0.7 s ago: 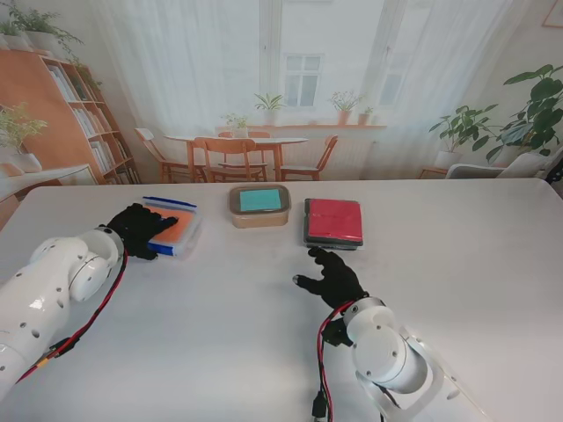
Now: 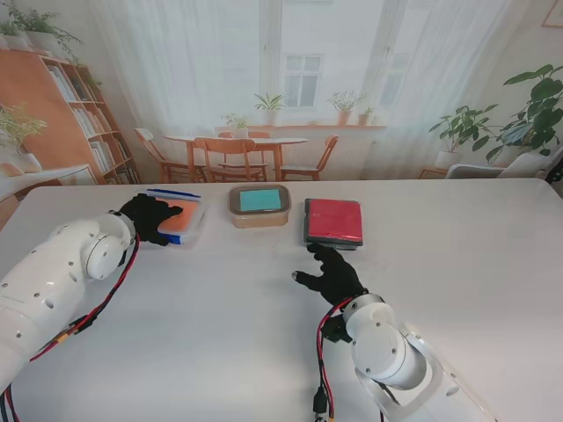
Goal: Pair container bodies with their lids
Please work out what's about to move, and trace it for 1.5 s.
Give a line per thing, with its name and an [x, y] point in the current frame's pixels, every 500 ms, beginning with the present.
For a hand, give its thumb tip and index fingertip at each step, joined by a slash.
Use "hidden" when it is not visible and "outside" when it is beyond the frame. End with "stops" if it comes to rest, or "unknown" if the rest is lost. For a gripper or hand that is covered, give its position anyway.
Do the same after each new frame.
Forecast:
left hand: [168, 243]/[182, 209] [166, 254]/[180, 218] [177, 253]/[183, 215] [194, 282]/[193, 254]
right hand: [294, 275]/[308, 247] [289, 276]/[303, 248] [287, 278]/[300, 251] [284, 278]/[291, 256]

